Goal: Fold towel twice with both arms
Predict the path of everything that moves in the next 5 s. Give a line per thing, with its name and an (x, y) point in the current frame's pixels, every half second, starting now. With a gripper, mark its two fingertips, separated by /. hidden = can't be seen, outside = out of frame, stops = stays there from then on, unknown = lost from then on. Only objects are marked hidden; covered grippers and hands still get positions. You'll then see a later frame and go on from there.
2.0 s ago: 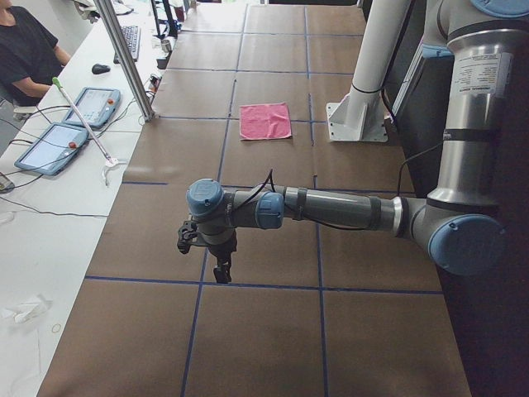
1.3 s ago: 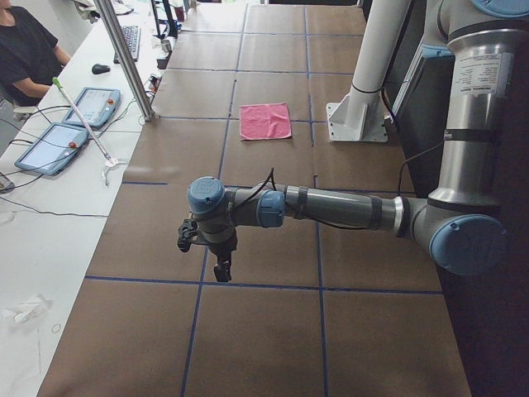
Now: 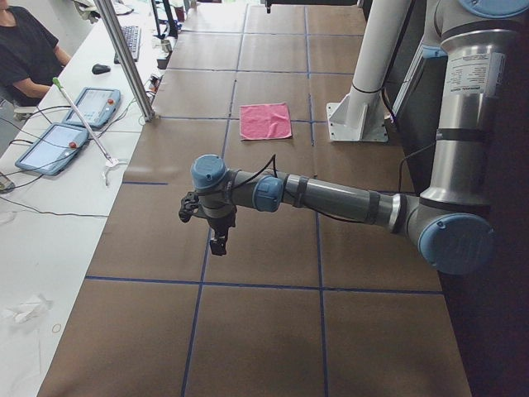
robot's left gripper: (224, 251)/(232, 226) (229, 203)/(236, 182) (255, 162)/(256, 144) (270, 147)/(267, 130) (280, 141)/(275, 126) (283, 141)/(278, 126) (284, 140)/(279, 125) (284, 139)/(279, 123) (284, 139)/(279, 123) (285, 139)/(279, 124) (297, 140)/(287, 126)
robot's right gripper: (268, 14)/(266, 8) (268, 24)/(266, 18) (268, 38)/(267, 33) (271, 62)/(272, 56) (281, 86)/(283, 79) (284, 100)/(289, 92) (283, 105)/(289, 98) (284, 106)/(289, 100) (286, 105)/(287, 103) stops

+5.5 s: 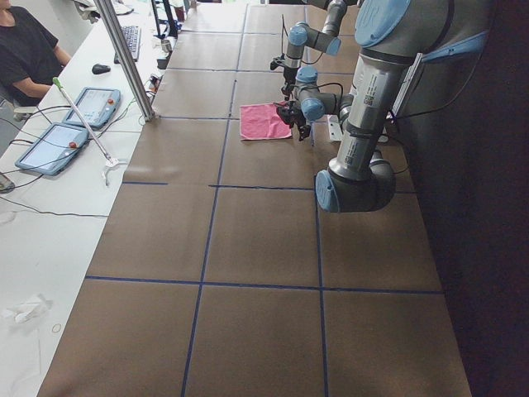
robot's left gripper: (300, 140)/(291, 129) (296, 140)/(288, 129) (295, 140)/(287, 130) (292, 137)/(288, 133) (289, 133)/(289, 133) (288, 130)/(288, 130) (289, 131)/(289, 131) (281, 125)/(281, 125) (267, 124)/(267, 124) (259, 129)/(259, 129) (252, 132)/(252, 132)
robot's right gripper: (286, 100)/(286, 100) (286, 100)/(286, 100) (286, 100)/(286, 100) (286, 100)/(286, 100) (286, 100)/(286, 100) (289, 98)/(289, 98) (293, 96)/(293, 96) (286, 93)/(286, 93) (269, 92)/(269, 92) (255, 94)/(255, 94) (252, 97)/(252, 97)

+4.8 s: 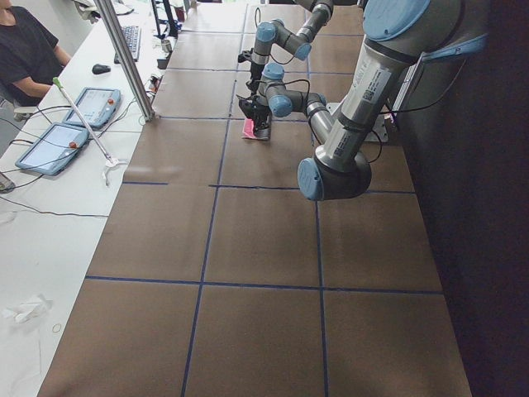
robot's left gripper: (254, 132)/(254, 132) (249, 132)/(249, 132) (244, 131)/(244, 130) (241, 131)/(236, 124) (249, 134)/(241, 122) (260, 141)/(251, 131) (267, 143)/(258, 134) (263, 139)/(262, 138) (263, 131)/(263, 131) (258, 115)/(258, 115) (259, 103)/(259, 103)
robot's right gripper: (252, 96)/(252, 96) (251, 97)/(251, 97) (251, 98)/(251, 98) (248, 98)/(254, 94) (250, 86)/(261, 81) (251, 83)/(262, 79) (252, 83)/(263, 78) (252, 82)/(263, 77) (252, 81)/(263, 76) (246, 62)/(258, 59) (244, 41)/(255, 38)

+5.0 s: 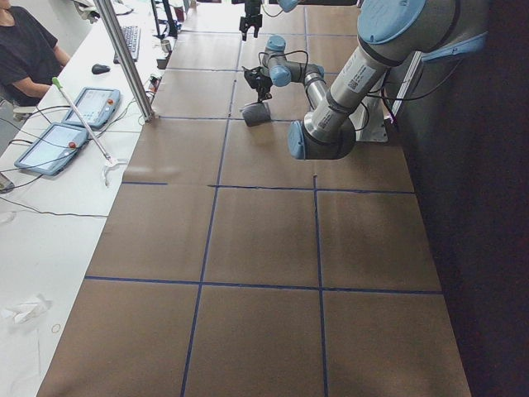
robot's left gripper: (259, 103)/(259, 103) (261, 96)/(261, 96) (263, 94)/(259, 85) (263, 94)/(258, 77) (250, 119)/(248, 102) (233, 160)/(238, 142) (220, 208)/(232, 188) (231, 262)/(244, 236) (266, 288)/(273, 258) (268, 287)/(271, 256) (261, 284)/(265, 254)
robot's right gripper: (244, 41)/(255, 38) (245, 39)/(255, 36) (247, 38)/(257, 35) (248, 37)/(258, 34) (249, 34)/(257, 29) (256, 29)/(259, 22) (263, 17)/(262, 11) (268, 10)/(267, 4) stops

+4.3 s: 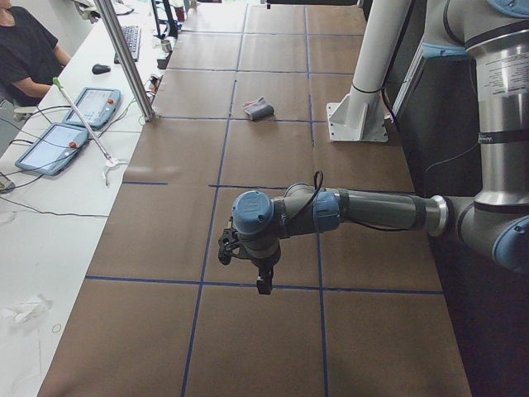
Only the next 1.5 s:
robot's left gripper: (269, 287)/(273, 257) (262, 285)/(267, 255) (260, 284)/(265, 253) (258, 282)/(263, 252)

